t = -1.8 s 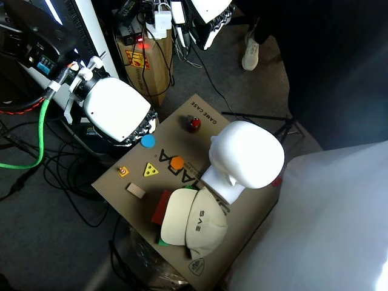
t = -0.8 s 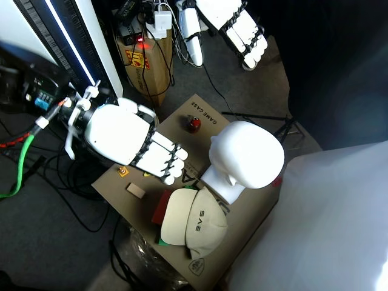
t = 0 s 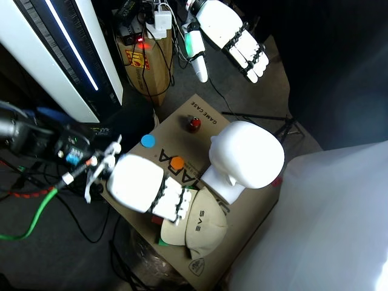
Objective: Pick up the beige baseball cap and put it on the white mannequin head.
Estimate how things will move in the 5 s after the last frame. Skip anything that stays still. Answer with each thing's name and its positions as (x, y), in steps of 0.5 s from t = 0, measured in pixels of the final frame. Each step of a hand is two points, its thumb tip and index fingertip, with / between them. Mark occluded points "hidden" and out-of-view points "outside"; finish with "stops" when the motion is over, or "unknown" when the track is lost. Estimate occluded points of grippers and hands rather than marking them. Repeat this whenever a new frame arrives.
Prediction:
beige baseball cap: (194, 222) (194, 222) (194, 222) (194, 222) (195, 222) (195, 222) (189, 221) (188, 222) (207, 227) (244, 214) (286, 187)
left robot hand: (162, 183)/(190, 195) (167, 200)/(192, 212) (169, 208)/(192, 220) (172, 209)/(191, 218) (177, 209)/(192, 216) (181, 209)/(194, 214) (182, 208)/(191, 210) (188, 210)/(198, 211) (211, 212)/(223, 214) (244, 189)/(260, 188) (278, 152)/(299, 144)
right robot hand: (204, 80)/(254, 81) (205, 86)/(254, 87) (206, 89)/(254, 91) (206, 94)/(253, 96) (208, 97)/(254, 98) (210, 100)/(255, 99) (211, 101)/(255, 100) (213, 102)/(257, 101) (214, 102)/(259, 101) (218, 101)/(262, 100) (225, 101)/(268, 100)

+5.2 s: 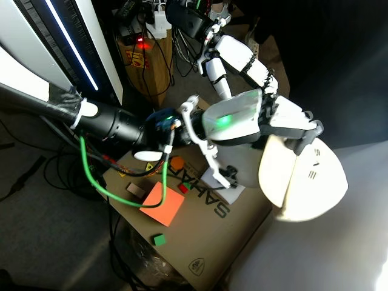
beige baseball cap: (303, 177) (286, 167) (269, 157) (257, 152) (249, 152) (242, 151) (240, 150) stops
left robot hand: (292, 136)/(314, 126) (271, 129)/(291, 120) (251, 121)/(267, 113) (236, 119)/(251, 112) (226, 120)/(239, 114) (218, 121)/(230, 117) (215, 121)/(227, 117) (211, 121)/(224, 117) (206, 118)/(220, 113) (197, 115)/(217, 111) (191, 109)/(219, 99)
right robot hand: (227, 101)/(270, 100) (220, 96)/(264, 100) (212, 91)/(258, 99) (209, 89)/(254, 98) (208, 90)/(252, 97) (208, 90)/(251, 96) (208, 91)/(250, 95) (208, 91)/(249, 95) (207, 91)/(249, 96) (208, 92)/(252, 95) (211, 87)/(256, 88)

